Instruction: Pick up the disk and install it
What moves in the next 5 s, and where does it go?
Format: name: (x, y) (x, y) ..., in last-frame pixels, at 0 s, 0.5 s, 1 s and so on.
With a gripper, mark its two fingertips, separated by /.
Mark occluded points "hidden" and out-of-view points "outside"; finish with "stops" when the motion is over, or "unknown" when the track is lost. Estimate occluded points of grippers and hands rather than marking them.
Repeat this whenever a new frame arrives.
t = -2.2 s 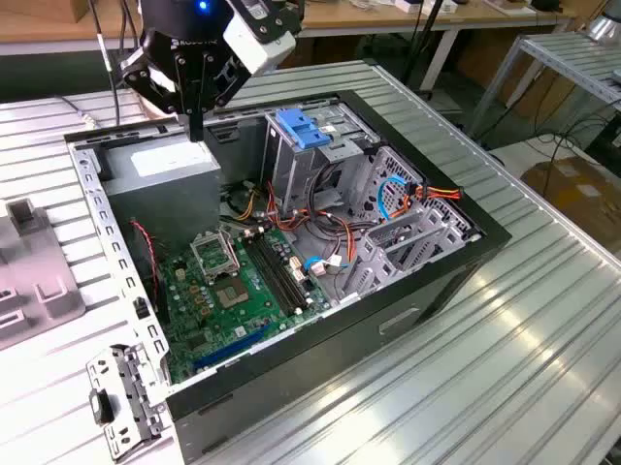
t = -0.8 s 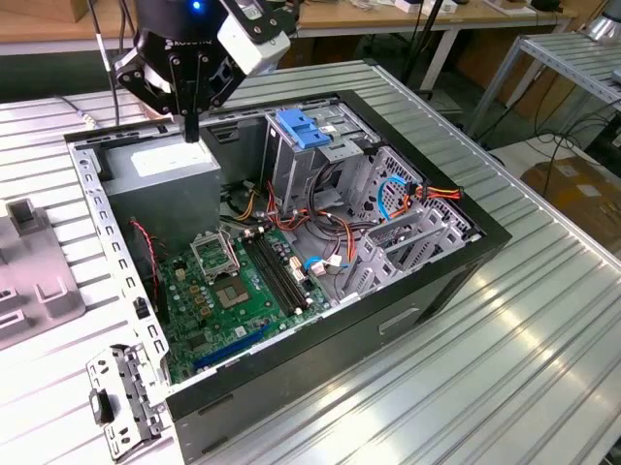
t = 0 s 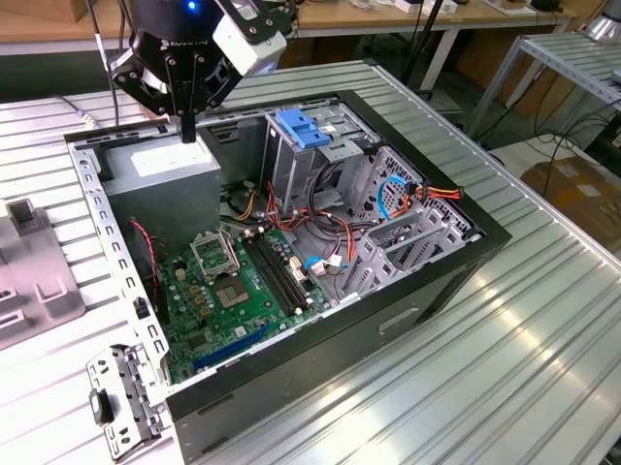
gripper: (200, 146)/(199, 146) (198, 146)/(198, 146) (197, 146)/(197, 146) (197, 146)/(196, 147) (196, 147)/(195, 147) (195, 147)/(194, 147) (194, 147)/(193, 147) (192, 148)/(192, 148) (190, 148)/(190, 148) stops

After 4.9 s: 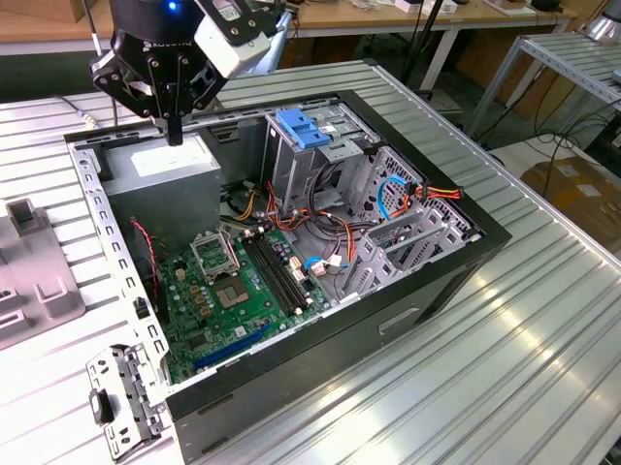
gripper: (187, 149)/(187, 149) (186, 149)/(185, 149) (184, 150)/(183, 150) (181, 150)/(181, 151) (179, 151)/(179, 151) (177, 152)/(176, 152) (175, 152)/(174, 152) (172, 153)/(172, 153) (171, 153)/(170, 153) stops

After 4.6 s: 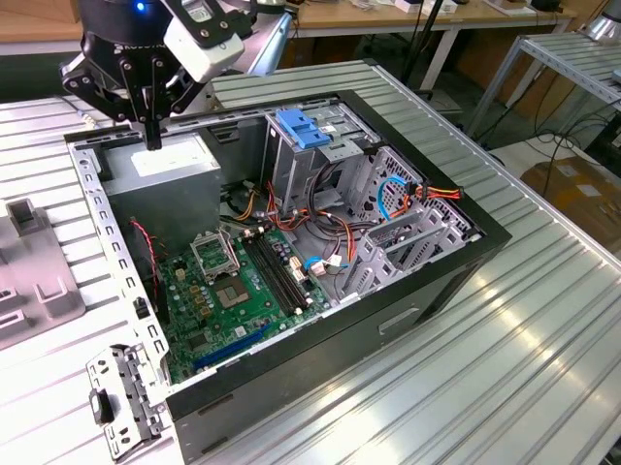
gripper: (168, 154)/(167, 154) (166, 155)/(165, 155) (163, 155)/(163, 155) (161, 156)/(161, 156) (158, 156)/(158, 157) (155, 157)/(155, 157) (152, 158)/(152, 158) (150, 159)/(149, 159) (146, 160)/(145, 160) (143, 160)/(143, 161) (139, 161)/(139, 162)

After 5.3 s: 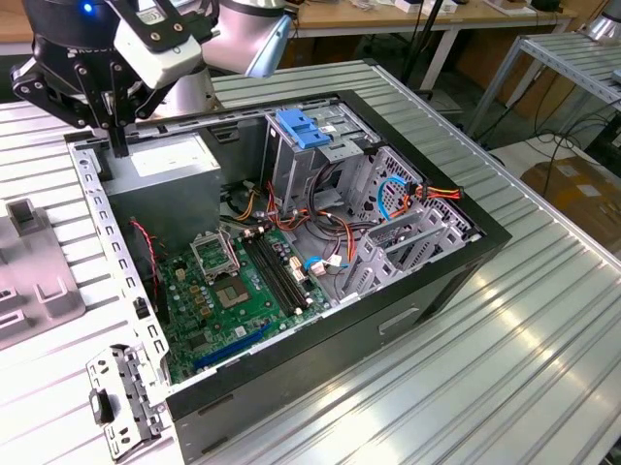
gripper: (138, 162)/(137, 162) (134, 163)/(134, 163) (132, 163)/(131, 164) (128, 164)/(128, 164) (125, 165)/(125, 165) (122, 166)/(122, 166) (118, 167)/(117, 167) (113, 168)/(113, 168) (109, 169)/(108, 170) (103, 171)/(102, 171) (98, 172)/(97, 172)

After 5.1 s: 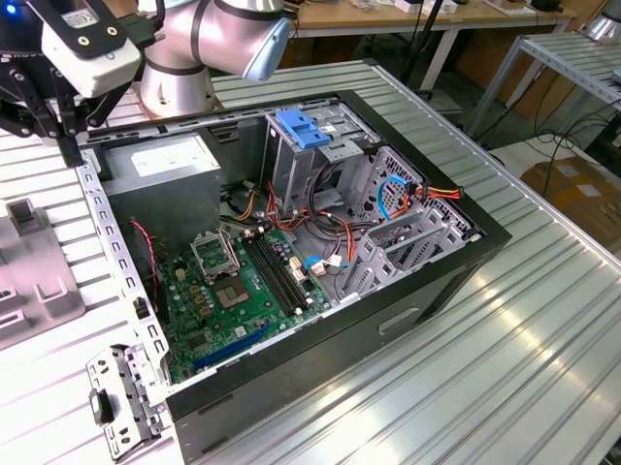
gripper: (97, 173)/(96, 173) (89, 175)/(89, 175) (84, 176)/(83, 176) (78, 177)/(77, 178) (73, 179)/(72, 179) (68, 180)/(67, 180) (61, 182)/(61, 182) (54, 184)/(53, 184) (48, 185)/(47, 186) (42, 187)/(42, 187) (36, 189)/(35, 189)

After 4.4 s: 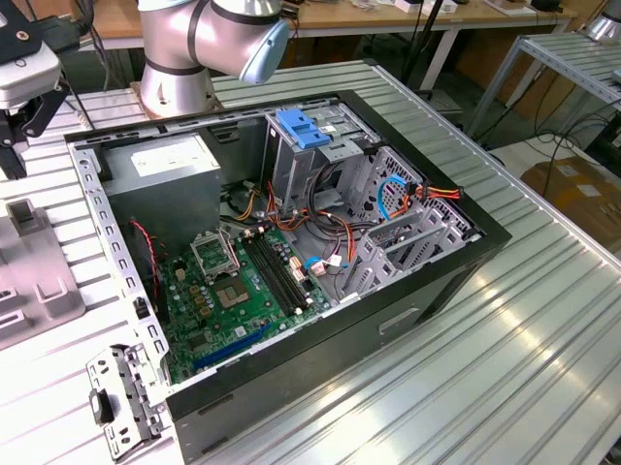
gripper: (44, 186)/(43, 187) (37, 188)/(36, 188) (30, 190)/(30, 190) (25, 191)/(25, 192) (20, 193)/(19, 193) (15, 194)/(14, 194) (10, 195)/(9, 196) (4, 197)/(3, 197) outside outside outside

